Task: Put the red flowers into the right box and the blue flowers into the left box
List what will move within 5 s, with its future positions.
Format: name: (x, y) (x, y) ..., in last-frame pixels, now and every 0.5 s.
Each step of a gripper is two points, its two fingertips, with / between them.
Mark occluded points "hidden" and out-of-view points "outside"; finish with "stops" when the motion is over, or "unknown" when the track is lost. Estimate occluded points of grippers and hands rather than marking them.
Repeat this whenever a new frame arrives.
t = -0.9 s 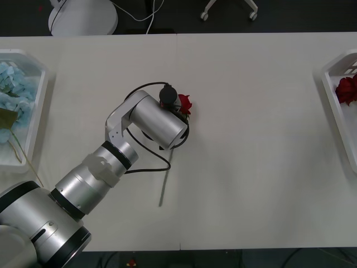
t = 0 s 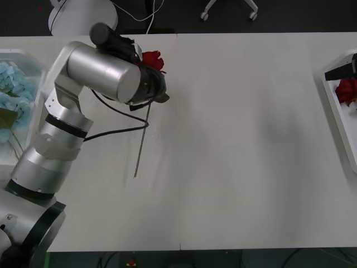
red rose with green stem: (150, 99) (176, 60) (197, 53) (218, 54) (230, 56) (228, 60) (224, 58) (257, 64) hidden hidden hidden
robot's left gripper: (153, 90)/(153, 91) (180, 51)/(179, 51) (209, 40)/(209, 40) (230, 36)/(230, 36) (233, 41)/(233, 42) (231, 46)/(230, 47) (227, 47)/(210, 70) (143, 74)/(130, 87) (128, 116)/(117, 103) (127, 121)/(116, 105) (125, 120)/(114, 104)
robot's right gripper: (326, 76)/(345, 72) (304, 101)/(312, 90) (301, 112)/(308, 101) (257, 127)/(265, 115) (236, 138)/(241, 129) (234, 137)/(234, 137) (233, 134)/(233, 134) (266, 127)/(266, 127) outside outside outside

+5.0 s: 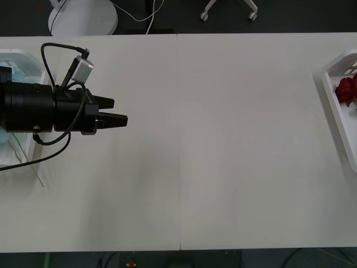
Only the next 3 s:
robot's right gripper: outside outside outside (314, 114)/(318, 84) (288, 125)/(284, 90) (278, 123)/(276, 87) (276, 124)/(275, 85)

